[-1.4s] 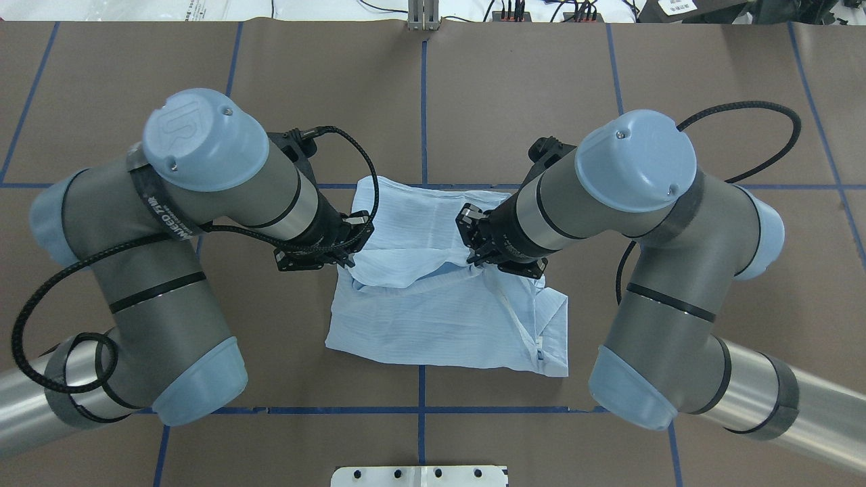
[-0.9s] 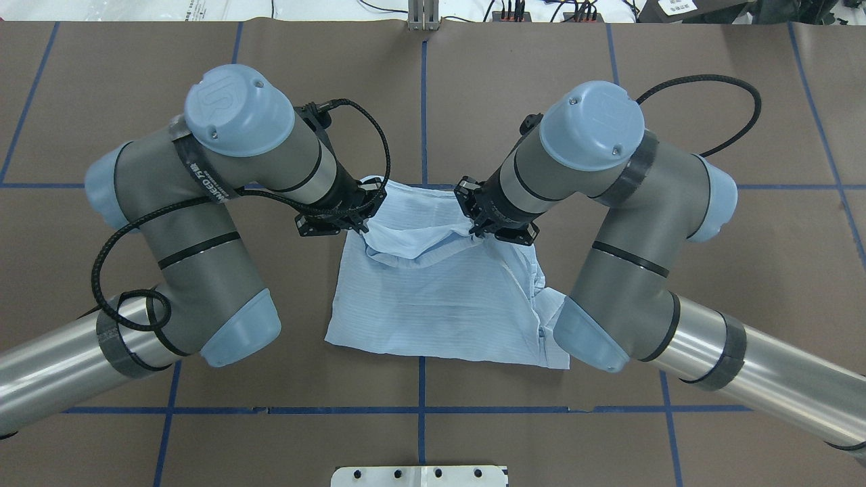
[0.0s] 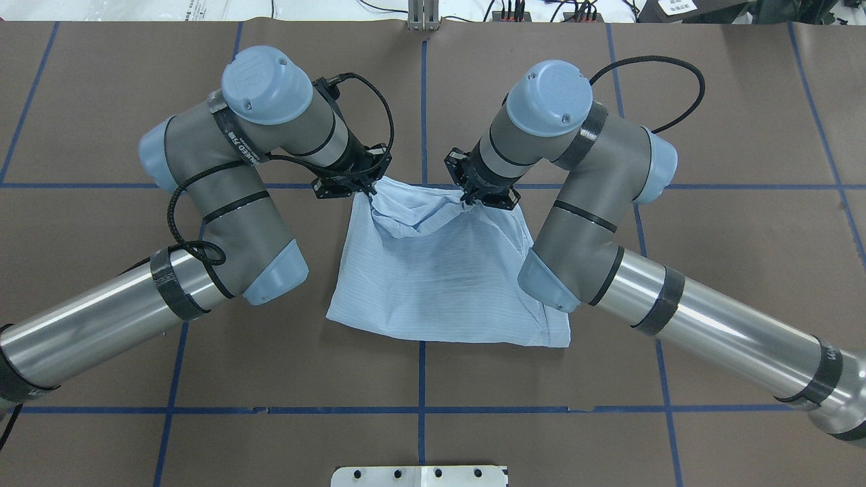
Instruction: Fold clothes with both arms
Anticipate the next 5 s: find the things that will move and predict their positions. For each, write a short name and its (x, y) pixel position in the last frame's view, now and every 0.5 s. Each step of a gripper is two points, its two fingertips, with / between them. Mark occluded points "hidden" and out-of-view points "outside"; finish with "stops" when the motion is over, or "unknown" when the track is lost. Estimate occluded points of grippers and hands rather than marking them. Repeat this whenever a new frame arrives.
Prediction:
robot's left gripper: (370, 190)/(371, 190) (369, 186)/(371, 185) (347, 183)/(378, 166) (293, 160)/(338, 139) (200, 144)/(250, 132) (52, 110)/(107, 114) outside outside outside outside outside
robot's right gripper: (466, 198)/(467, 198) (467, 192)/(469, 193) (453, 178)/(482, 200) (430, 175)/(472, 203) (452, 178)/(502, 189) (577, 141)/(630, 135) (715, 159)/(764, 143) (813, 180)/(862, 165) (837, 186)/outside (845, 193)/outside outside

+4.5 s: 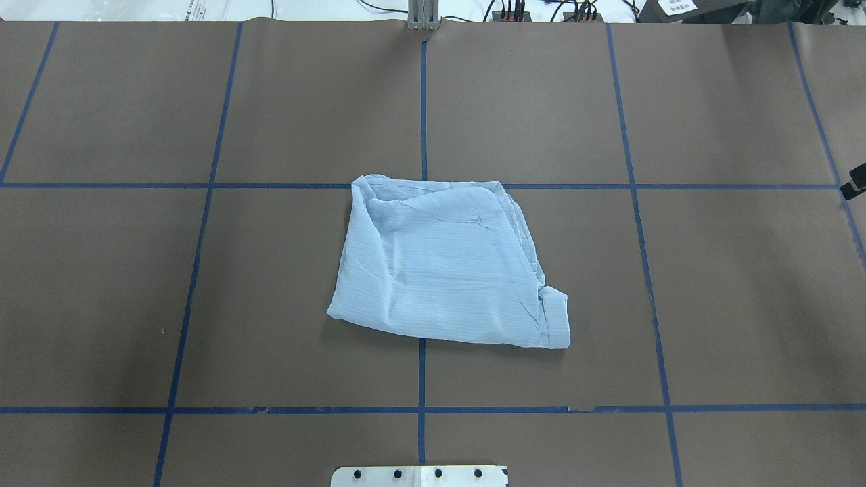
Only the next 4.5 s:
robot's right gripper: (847, 194)/outside outside outside outside stops

